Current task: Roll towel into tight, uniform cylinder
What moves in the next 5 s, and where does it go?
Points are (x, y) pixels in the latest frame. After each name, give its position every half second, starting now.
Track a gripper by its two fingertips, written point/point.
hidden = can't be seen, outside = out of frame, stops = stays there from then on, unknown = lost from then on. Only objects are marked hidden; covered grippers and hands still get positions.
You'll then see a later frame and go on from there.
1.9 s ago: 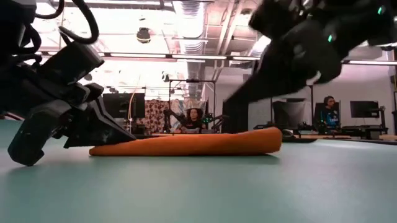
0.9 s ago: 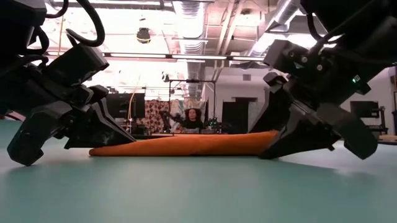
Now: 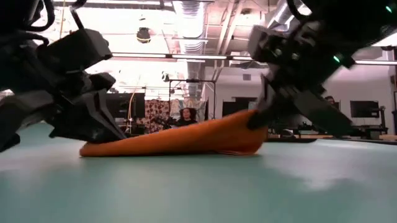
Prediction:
orange towel: (189, 139) (185, 123) (189, 130) (177, 134) (165, 134) (150, 141) (129, 151) (129, 142) (123, 136) (119, 134) (114, 131)
left gripper: (120, 141)/(126, 139) (109, 140)/(115, 136) (92, 140)/(99, 136) (91, 113)/(96, 111) (111, 127)/(117, 123) (113, 139)/(122, 137) (99, 144)/(110, 142) (84, 145)/(96, 143) (76, 145)/(89, 143) stops
right gripper: (249, 126)/(249, 120) (230, 86)/(230, 79) (253, 106)/(253, 97) (241, 108)/(242, 101) (239, 106)/(239, 98) (254, 129)/(253, 119) (273, 159)/(270, 148) (260, 134)/(257, 126) (237, 120)/(236, 114) (233, 119)/(234, 114) (228, 114)/(231, 113)

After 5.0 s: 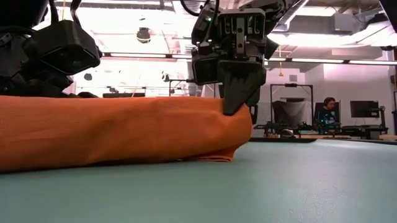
orange towel: (114, 131) (104, 132) (99, 134) (99, 136) (101, 141) (105, 148) (108, 145) (109, 145) (110, 145) (110, 146) (109, 148)
left gripper: (74, 145)/(87, 143) (74, 145)/(87, 143) (71, 132)/(81, 130) (65, 112)/(72, 109) (62, 112)/(68, 109) (64, 145)/(71, 141) (64, 145)/(71, 141) (64, 146)/(71, 142) (63, 146)/(70, 142) (62, 146)/(69, 143) (60, 147)/(67, 143)
right gripper: (228, 114)/(231, 113) (220, 136)/(225, 135) (216, 145)/(221, 144) (214, 145)/(219, 144) (211, 145)/(217, 144) (209, 144)/(215, 143) (216, 126)/(218, 126) (217, 123)/(214, 119) (214, 119)/(207, 111) (206, 121)/(196, 112) (220, 156)/(208, 143)

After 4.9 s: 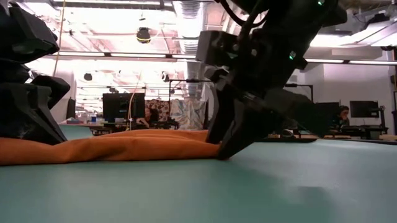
orange towel: (109, 148) (107, 147) (100, 143) (106, 140) (111, 147) (114, 149) (113, 150) (121, 152) (167, 146) (181, 144) (180, 143)
left gripper: (60, 147)/(67, 143) (59, 146)/(67, 143) (57, 141)/(65, 138) (57, 145)/(65, 141) (49, 148)/(58, 142) (37, 149)/(48, 142) (34, 149)/(45, 142) (51, 147)/(61, 142) (128, 142)/(134, 139) (147, 119)/(151, 116) (147, 106)/(150, 103)
right gripper: (221, 158)/(208, 144) (216, 150)/(207, 138) (205, 129)/(202, 124) (211, 120)/(209, 115) (251, 142)/(245, 136) (233, 129)/(228, 125) (187, 112)/(183, 107) (190, 148)/(187, 144) (222, 145)/(219, 142) stops

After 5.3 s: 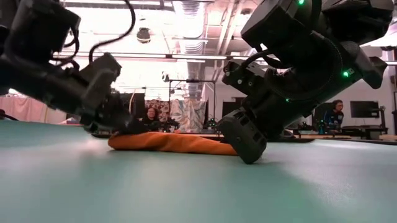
orange towel: (180, 143) (180, 143) (180, 144) (180, 143) (184, 143) (191, 142) stops
left gripper: (144, 131)/(148, 129) (140, 137)/(144, 135) (138, 142)/(141, 139) (139, 142)/(142, 139) (142, 143)/(145, 140) (146, 136)/(149, 133) (138, 85)/(141, 82) (119, 6)/(122, 4) (109, 21)/(112, 19) (111, 52)/(114, 49) (103, 46)/(105, 44)
right gripper: (223, 145)/(220, 142) (225, 143)/(222, 140) (228, 141)/(224, 139) (232, 145)/(229, 142) (241, 146)/(238, 143) (248, 136)/(245, 133) (252, 102)/(249, 100) outside (308, 19)/(305, 16) (317, 46)/(315, 44) (315, 54)/(312, 51)

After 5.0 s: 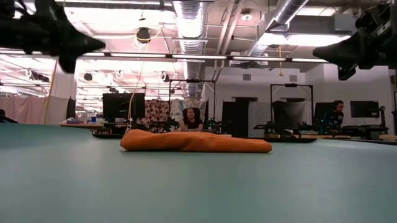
left gripper: (103, 46)/(105, 44) (102, 56)/(104, 53) stops

